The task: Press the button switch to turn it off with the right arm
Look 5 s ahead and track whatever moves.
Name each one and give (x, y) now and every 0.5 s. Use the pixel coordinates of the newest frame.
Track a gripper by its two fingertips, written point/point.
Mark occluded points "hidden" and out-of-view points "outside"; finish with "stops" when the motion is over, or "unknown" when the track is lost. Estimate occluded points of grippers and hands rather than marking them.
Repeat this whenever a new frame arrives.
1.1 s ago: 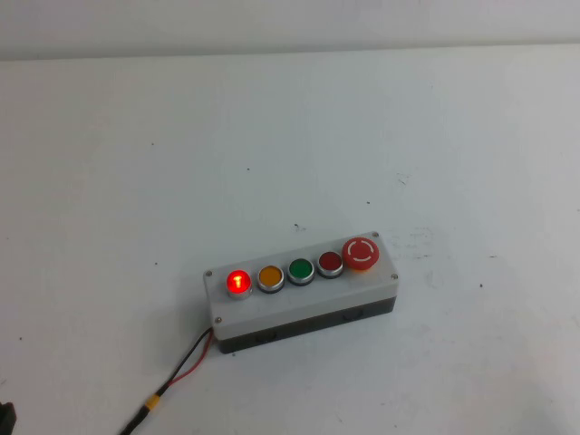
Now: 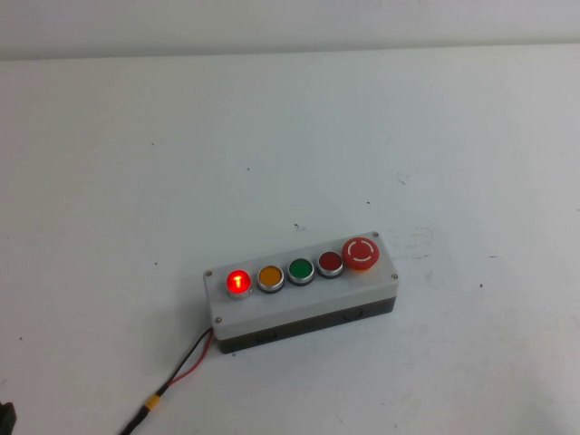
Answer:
right gripper: outside outside outside outside outside (305, 285)/(312, 282) (233, 287)/(239, 283) (238, 283)/(244, 280) (238, 283)/(245, 279) (362, 239)/(369, 236) (527, 423)/(534, 416)

